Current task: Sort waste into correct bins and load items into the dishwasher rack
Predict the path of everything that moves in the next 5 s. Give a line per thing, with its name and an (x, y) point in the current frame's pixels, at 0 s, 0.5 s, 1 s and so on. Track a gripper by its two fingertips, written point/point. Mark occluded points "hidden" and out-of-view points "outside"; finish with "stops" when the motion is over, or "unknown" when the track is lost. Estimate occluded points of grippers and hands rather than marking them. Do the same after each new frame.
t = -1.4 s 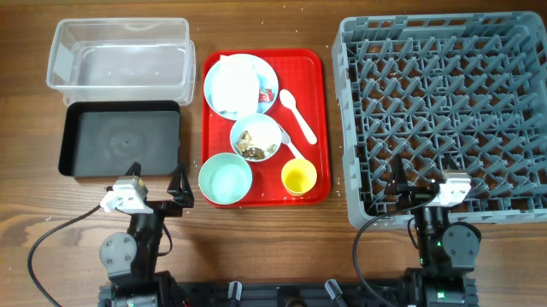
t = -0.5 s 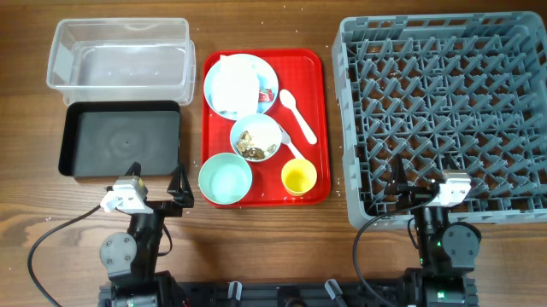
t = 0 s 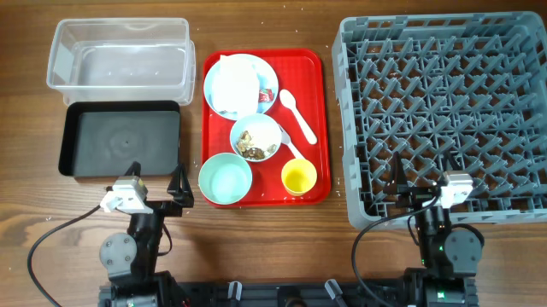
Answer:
white napkin: (236, 86) (236, 87) (236, 87) (231, 80) (207, 43) (135, 53) (139, 62) (143, 69) stops
red wrapper: (249, 100) (249, 100) (249, 101) (249, 102) (249, 102) (248, 102) (247, 102) (245, 101) (229, 96) (161, 73) (144, 67)
robot's left gripper: (138, 163)/(180, 162) (120, 132)/(165, 131) (198, 47)/(242, 45) (230, 89)/(266, 88) (233, 73)/(233, 73) (130, 44)/(167, 29) (237, 77)/(263, 98) (241, 84)/(259, 104) (245, 81)/(245, 81) (131, 22)/(154, 18) (244, 81)/(281, 84)
robot's right gripper: (397, 153)/(444, 151) (406, 127)/(461, 119) (389, 77)/(435, 74) (382, 93)/(425, 91) stops

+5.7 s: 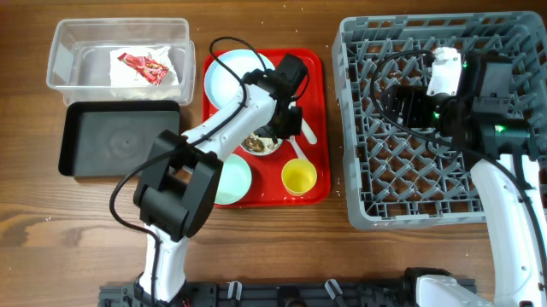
light blue bowl: (261, 132) (244, 127) (179, 111) (134, 99) (166, 101) (242, 129) (258, 134) stops
rice and food scraps: (261, 137) (244, 136) (178, 139) (126, 141) stops
yellow cup: (299, 177) (299, 177) (299, 177) (299, 177) (299, 177) (299, 177) (303, 168) (309, 154) (309, 102) (321, 88) (391, 171)
robot's left gripper: (286, 136)/(287, 136) (257, 113)/(257, 113) (128, 110)/(128, 109) (116, 90)/(116, 90) (124, 90)/(124, 90) (270, 135)/(275, 136) (277, 147)/(306, 161) (294, 167)/(294, 167) (282, 94)/(282, 94) (281, 96)/(284, 94) (246, 97)/(263, 94)
robot's right gripper: (382, 95)/(424, 95) (382, 96)/(424, 95) (382, 95)/(424, 94) (381, 95)/(424, 95) (381, 95)/(424, 96) (381, 95)/(423, 96) (381, 97)/(423, 99) (373, 98)/(411, 100) (316, 104)/(327, 78) (305, 99)/(311, 85) (389, 175)/(419, 185)

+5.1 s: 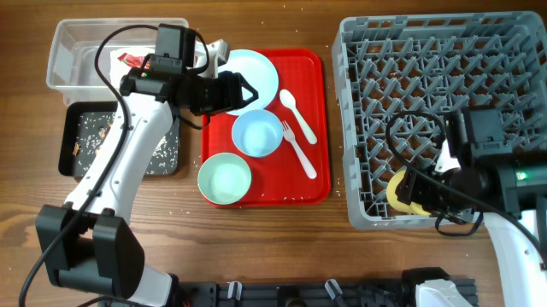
light blue bowl: (257, 133) (257, 133) (257, 133) (257, 134) (272, 122) (348, 57) (389, 26) (380, 44) (370, 62) (364, 72) (364, 72)
yellow cup: (408, 193) (395, 193) (385, 193) stops
mint green bowl: (225, 178) (225, 178) (225, 178) (225, 178) (225, 178) (225, 178) (225, 178) (224, 178) (224, 178) (262, 152) (356, 86)
robot's left gripper: (240, 99)/(258, 95) (194, 92)/(221, 88) (191, 92)/(219, 88) (187, 92)/(217, 88) (180, 97)/(223, 91) (164, 90)/(208, 81) stops
robot's right gripper: (399, 190)/(430, 202) (388, 183)/(417, 194) (370, 171)/(405, 182) (275, 115)/(296, 118) (282, 139)/(283, 139) (435, 6)/(435, 7) (400, 21)/(401, 21) (353, 53)/(376, 28) (258, 105)/(288, 93) (242, 179)/(257, 182) (390, 101)/(391, 101)

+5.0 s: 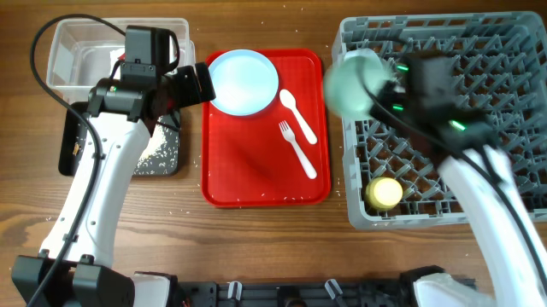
mint green bowl: (356, 86) (424, 92) (400, 105) (378, 134) hidden (375, 142) hidden (375, 142) stops
light blue plate: (241, 82) (241, 82) (241, 82) (241, 82) (241, 82) (241, 82) (252, 71) (310, 54) (416, 56) (418, 61) (418, 61)
robot's right gripper: (390, 101)/(391, 101) (421, 90)/(422, 90) (412, 92)/(414, 91) (368, 113)/(388, 93) (275, 88)/(309, 82) (260, 100)/(276, 103) (269, 107)/(269, 107) (464, 4)/(465, 4) (464, 41)/(465, 41) (396, 25)/(448, 22) (289, 92)/(313, 86)

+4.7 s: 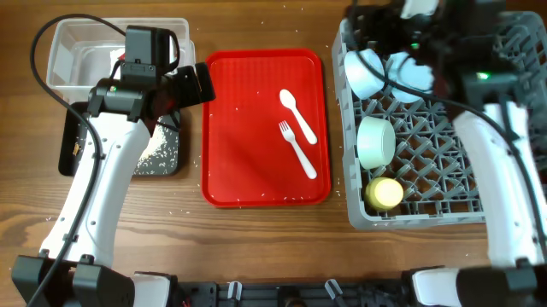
white plastic spoon: (297, 115) (297, 115) (298, 115) (300, 106) (379, 133) hidden hidden hidden hidden (415, 162) (415, 161)
white plastic fork: (297, 149) (297, 149) (297, 149) (297, 149) (297, 149) (297, 149) (297, 149) (315, 148) (361, 146) (407, 143) (419, 148)
robot's right gripper: (339, 14)/(379, 7) (293, 114)/(310, 110) (293, 108)/(302, 105) (297, 117)/(299, 116) (420, 91)/(422, 91) (384, 87)/(404, 89) (284, 143)/(300, 137) (295, 145)/(299, 144) (349, 89)/(351, 89) (426, 130)/(448, 128) (390, 88)/(441, 87)

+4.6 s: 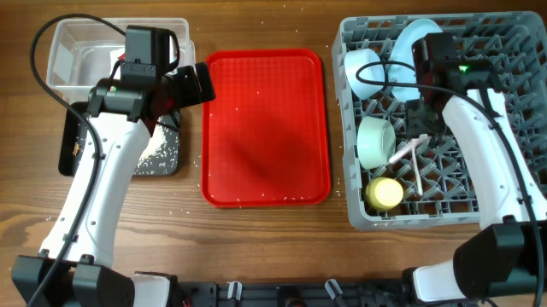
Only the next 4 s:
white plastic fork: (416, 142) (420, 149) (424, 156) stops
robot's left gripper: (164, 90)/(208, 81) (164, 90)/(208, 81) (164, 90)/(208, 81) (164, 90)/(208, 81) (164, 90)/(208, 81) (160, 88)/(205, 79) (146, 144)/(189, 139) (141, 165)/(183, 161) (141, 165)/(182, 161)
robot's right gripper: (420, 129)/(451, 126) (384, 89)/(434, 87) (385, 92)/(437, 80) (370, 162)/(414, 151) stops

